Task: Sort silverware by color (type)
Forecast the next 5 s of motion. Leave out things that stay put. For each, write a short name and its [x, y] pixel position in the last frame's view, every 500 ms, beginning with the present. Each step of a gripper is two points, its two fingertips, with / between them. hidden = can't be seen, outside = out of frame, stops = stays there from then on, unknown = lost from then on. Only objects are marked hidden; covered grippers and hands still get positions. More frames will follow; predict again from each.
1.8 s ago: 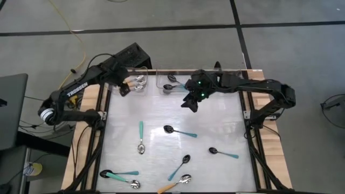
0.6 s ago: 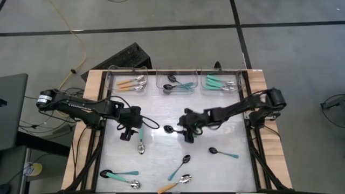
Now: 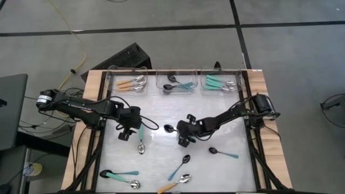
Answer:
black spoon with blue handle: [179, 134] [177, 108] [177, 80] [178, 84] stops
black spoon with blue handle: [223, 153] [223, 153] [223, 153] [223, 153] [223, 153] [223, 153] [223, 153] [223, 153] [223, 152] [211, 135] [191, 94]
robot's left gripper: [139, 126]/[137, 132] [140, 123]/[138, 130] [142, 117]/[142, 124] [142, 119]/[142, 126] [142, 119]/[142, 126] [147, 115]/[145, 123] [156, 117]/[153, 124] [157, 113]/[156, 120] [157, 111]/[157, 118] [153, 113]/[154, 120] [153, 113]/[153, 120]
robot's right gripper: [181, 133]/[182, 131] [176, 108]/[176, 108] [176, 80]/[176, 79] [176, 80]/[177, 80] [181, 81]/[183, 76] [198, 124]/[200, 120] [220, 155]/[222, 151] [223, 155]/[224, 151] [222, 153]/[222, 150] [213, 141]/[213, 141] [188, 89]/[188, 89]

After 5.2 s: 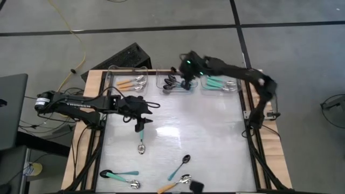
black spoon with blue handle: [183, 74] [182, 77] [181, 80] stops
silver spoon with green handle: [141, 138] [141, 138] [141, 138] [141, 138] [141, 138] [141, 135] [154, 127] [161, 121] [160, 120] [162, 118] [164, 117]
robot's left gripper: [153, 114]/[153, 121] [151, 117]/[151, 123] [146, 122]/[145, 129] [143, 133]/[138, 138] [143, 136]/[138, 139] [140, 136]/[140, 137] [154, 133]/[153, 133] [162, 122]/[161, 123] [162, 121]/[162, 122] [164, 119]/[163, 120] [166, 117]/[165, 118]
robot's right gripper: [181, 78]/[181, 78] [177, 81]/[177, 80] [184, 82]/[185, 79] [197, 97]/[197, 94] [209, 111]/[211, 108] [203, 117]/[204, 115] [181, 124]/[181, 120] [168, 120]/[167, 113] [165, 122]/[162, 113] [163, 122]/[160, 114] [161, 115]/[160, 114]

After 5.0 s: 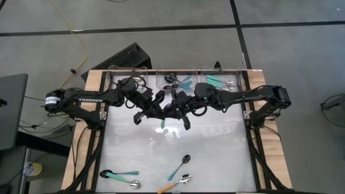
silver spoon with green handle: [164, 117] [199, 88] [219, 72] [219, 76] [219, 79] [219, 82] stops
silver spoon with green handle: [123, 180] [123, 180] [123, 180] [123, 180] [123, 180] [123, 180] [123, 180] [123, 180] [123, 180] [124, 177] [125, 169]
large black spoon with blue handle: [119, 174] [119, 174] [119, 174] [119, 174] [119, 174] [119, 174] [119, 174] [119, 174] [119, 174] [119, 171] [119, 164]
robot's left gripper: [166, 117]/[165, 118] [156, 101]/[154, 106] [141, 96]/[141, 101] [144, 99]/[143, 104] [144, 101]/[143, 106] [144, 101]/[143, 107] [140, 111]/[139, 117] [124, 156]/[121, 162] [124, 172]/[123, 178] [125, 177]/[123, 183] [127, 160]/[126, 166]
robot's right gripper: [161, 115]/[160, 114] [191, 86]/[191, 86] [220, 70]/[220, 70] [221, 74]/[222, 76] [221, 65]/[222, 72] [227, 57]/[230, 63] [206, 71]/[208, 68] [189, 138]/[187, 128] [185, 140]/[184, 130] [189, 151]/[186, 140] [187, 153]/[183, 143]

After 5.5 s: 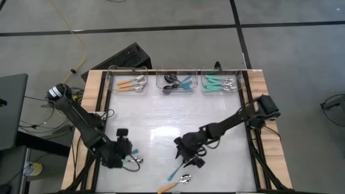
black spoon with blue handle: [180, 167] [178, 166] [178, 160] [179, 138] [178, 107] [178, 81] [180, 82] stops
robot's left gripper: [133, 146]/[132, 152] [134, 128]/[134, 134] [134, 127]/[134, 133] [135, 118]/[136, 124] [135, 113]/[137, 119] [136, 110]/[138, 115] [136, 113]/[139, 118] [132, 141]/[132, 146] [133, 155]/[133, 160] [129, 159]/[128, 165] [129, 162]/[129, 163]
robot's right gripper: [184, 168]/[176, 159] [180, 167]/[174, 160] [180, 165]/[180, 165] [175, 127]/[175, 126] [182, 80]/[182, 80] [179, 82]/[179, 81] [180, 82]/[182, 77] [198, 97]/[200, 90] [202, 119]/[203, 111] [197, 128]/[198, 120] [197, 137]/[198, 129]

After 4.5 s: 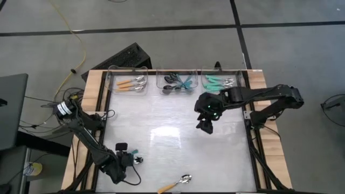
silver spoon with green handle: [126, 161] [128, 159] [149, 131] [158, 112] [163, 102] [177, 94] [216, 72] [222, 75] [218, 83] stops
robot's left gripper: [129, 159]/[128, 165] [129, 162]/[129, 163] [150, 134]/[150, 135] [160, 101]/[160, 101] [163, 102]/[163, 102] [162, 104]/[165, 108] [144, 103]/[148, 109] [146, 102]/[151, 106] [147, 104]/[152, 108] [147, 103]/[152, 108] [145, 137]/[145, 145]
robot's right gripper: [197, 128]/[198, 120] [197, 137]/[198, 129] [191, 137]/[193, 128] [165, 121]/[169, 113] [162, 115]/[165, 111] [175, 105]/[176, 103] [209, 79]/[210, 80] [214, 73]/[214, 74] [210, 74]/[208, 79] [209, 60]/[203, 65] [184, 137]/[181, 134]

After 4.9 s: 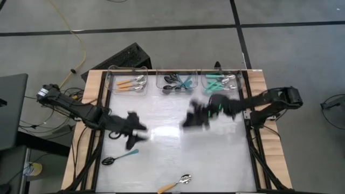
large black spoon with blue handle: [119, 157] [119, 157] [119, 157] [140, 136] [168, 96] [175, 79] [177, 83] stops
robot's left gripper: [149, 128]/[150, 136] [126, 153]/[125, 162] [120, 156]/[120, 162] [137, 150]/[137, 150] [172, 84]/[172, 84] [176, 82]/[176, 82] [174, 79]/[174, 83] [163, 84]/[163, 88] [141, 125]/[140, 130] [134, 143]/[133, 147] [135, 144]/[134, 148]
robot's right gripper: [183, 124]/[179, 122] [183, 149]/[181, 143] [183, 150]/[181, 144] [186, 157]/[184, 150] [186, 155]/[183, 148] [184, 153]/[182, 146] [184, 152]/[182, 146] [191, 162]/[188, 154] [190, 175]/[186, 164] [179, 188]/[175, 177] [179, 184]/[175, 174]

